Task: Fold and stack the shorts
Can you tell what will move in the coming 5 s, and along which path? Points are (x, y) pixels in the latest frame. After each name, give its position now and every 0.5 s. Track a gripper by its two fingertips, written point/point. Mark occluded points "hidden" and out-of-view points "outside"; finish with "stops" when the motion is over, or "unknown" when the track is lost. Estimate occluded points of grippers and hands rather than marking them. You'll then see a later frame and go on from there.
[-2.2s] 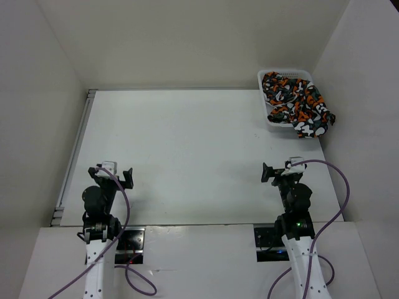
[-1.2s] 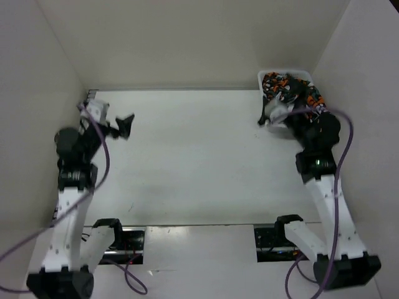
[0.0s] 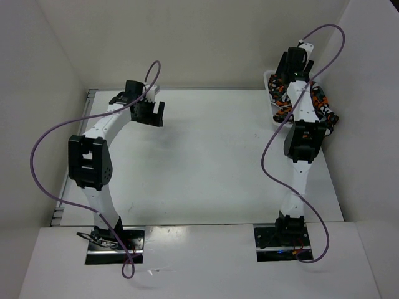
orange camouflage shorts: (302, 104) (302, 104) (302, 104) (302, 104) (300, 99) (291, 84) (264, 82) (212, 117) (199, 137) (199, 137) (198, 131)
robot's left gripper: (145, 121)/(162, 125) (144, 122)/(161, 125) (145, 122)/(162, 125) (146, 122)/(163, 125) (149, 119)/(165, 122) (154, 107)/(170, 111) (141, 92)/(160, 98) (94, 110)/(117, 110) (94, 125)/(117, 125) (96, 140)/(118, 139) (99, 141)/(121, 141)
robot's right gripper: (283, 71)/(298, 77) (278, 89)/(295, 93) (284, 95)/(285, 95) (285, 94)/(285, 94) (289, 72)/(289, 72) (296, 50)/(296, 50) (276, 2)/(276, 2) (217, 68)/(236, 61) (164, 130)/(172, 118) (181, 160)/(192, 148) (187, 155)/(187, 155)

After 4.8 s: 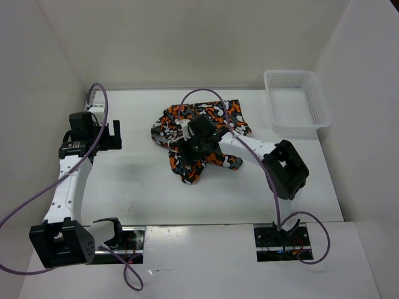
orange camouflage shorts: (199, 137) (195, 123) (194, 134) (195, 150) (195, 150) (195, 150) (212, 161) (220, 166) (221, 166) (208, 151) (177, 120)
robot's left gripper: (99, 141)/(121, 140) (98, 140)/(120, 140) (72, 129)/(95, 125) (82, 129)/(105, 126) (86, 136)/(109, 134) (91, 139)/(113, 137) (136, 126)/(153, 128) (182, 142)/(194, 146) (192, 145)/(192, 145) (152, 117)/(152, 117) (87, 63)/(87, 63)
robot's right gripper: (182, 163)/(190, 158) (182, 124)/(182, 124) (197, 98)/(200, 92) (197, 114)/(211, 98) (183, 142)/(191, 125) (188, 144)/(190, 140) (214, 149)/(214, 149) (227, 156)/(227, 156) (227, 156)/(227, 156) (224, 109)/(224, 109) (230, 65)/(230, 65)

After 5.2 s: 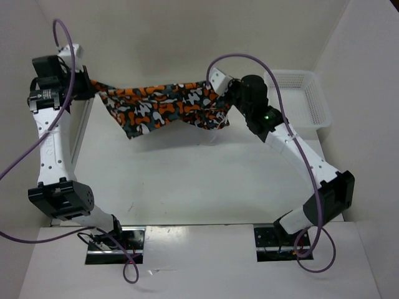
orange camouflage shorts: (165, 107) (173, 143) (180, 161) (180, 161) (183, 158) (187, 154) stops
robot's left gripper: (96, 88)/(96, 88) (125, 151)/(130, 151) (126, 151)/(137, 150) (130, 157)/(139, 155) (139, 158)/(139, 158) (133, 134)/(140, 133) (143, 170)/(148, 169) (142, 155)/(142, 155) (135, 163)/(145, 161) (143, 175)/(143, 175) (140, 158)/(140, 158)
robot's right gripper: (231, 83)/(231, 83) (229, 161)/(229, 157) (233, 171)/(235, 157) (226, 160)/(230, 153) (227, 157)/(230, 152) (224, 134)/(229, 129) (227, 142)/(233, 134) (216, 156)/(220, 147) (217, 159)/(221, 149) (220, 163)/(224, 153) (225, 169)/(228, 160)

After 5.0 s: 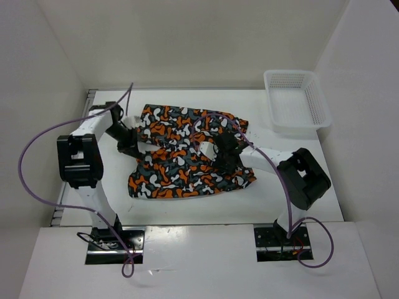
orange camouflage shorts: (189, 153) (185, 148) (185, 148) (185, 148) (185, 147) (182, 145) (179, 143) (173, 125) (177, 127) (183, 149) (181, 155)
robot's left gripper: (140, 158)/(140, 158) (131, 138)/(135, 137) (114, 145)/(127, 142) (122, 181)/(135, 177) (132, 186)/(132, 186) (122, 175)/(122, 175) (121, 192)/(121, 192) (117, 110)/(117, 110) (121, 136)/(121, 136) (125, 187)/(127, 188) (106, 155)/(121, 154)
robot's right gripper: (225, 169)/(228, 160) (218, 155)/(223, 143) (234, 160)/(242, 148) (244, 177)/(251, 163) (240, 183)/(241, 175) (240, 177)/(240, 177) (240, 183)/(240, 183) (241, 119)/(241, 119) (227, 126)/(227, 126) (233, 178)/(233, 178) (247, 185)/(247, 170)

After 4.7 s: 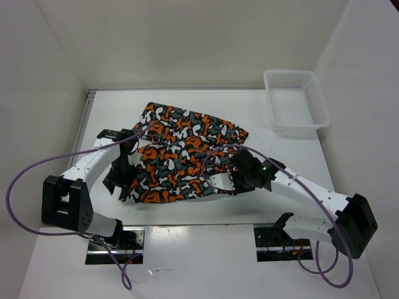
orange camouflage shorts: (182, 155) (181, 156) (182, 156) (183, 156) (183, 154) (178, 149) (177, 149) (176, 150) (178, 151) (178, 152) (171, 154)
robot's left gripper: (113, 194)/(125, 198) (115, 151)/(125, 149) (133, 165)/(141, 161) (141, 165)/(150, 164) (138, 162)/(138, 162) (126, 145)/(126, 145) (117, 137)/(125, 136) (125, 149)/(133, 147) (134, 142)/(140, 142) (138, 143)/(138, 143) (127, 143)/(127, 143)
robot's right gripper: (240, 187)/(239, 181) (234, 161)/(238, 147) (206, 167)/(208, 156) (209, 174)/(211, 165) (211, 175)/(212, 168) (215, 175)/(215, 173) (216, 176)/(217, 174) (218, 177)/(218, 175) (221, 174)/(222, 166) (228, 194)/(226, 181) (228, 192)/(228, 192)

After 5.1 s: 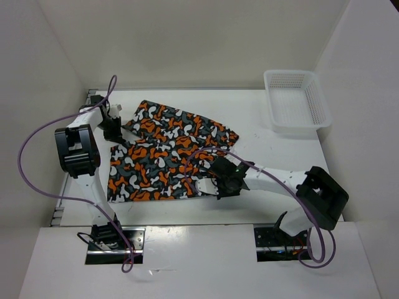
robot's left gripper: (123, 143)/(123, 143) (120, 136)/(121, 135) (109, 135)/(120, 134) (117, 107)/(129, 106) (128, 129)/(138, 129) (125, 94)/(138, 95) (138, 108)/(151, 109) (142, 109)/(147, 109) (146, 109)/(146, 109) stops
robot's right gripper: (229, 192)/(229, 192) (228, 195)/(227, 192) (213, 187)/(213, 172) (202, 129)/(211, 120) (212, 120)/(221, 114) (216, 129)/(225, 123) (217, 133)/(225, 128) (217, 137)/(226, 130) (218, 137)/(227, 131) (221, 136)/(230, 129) (221, 128)/(230, 121)

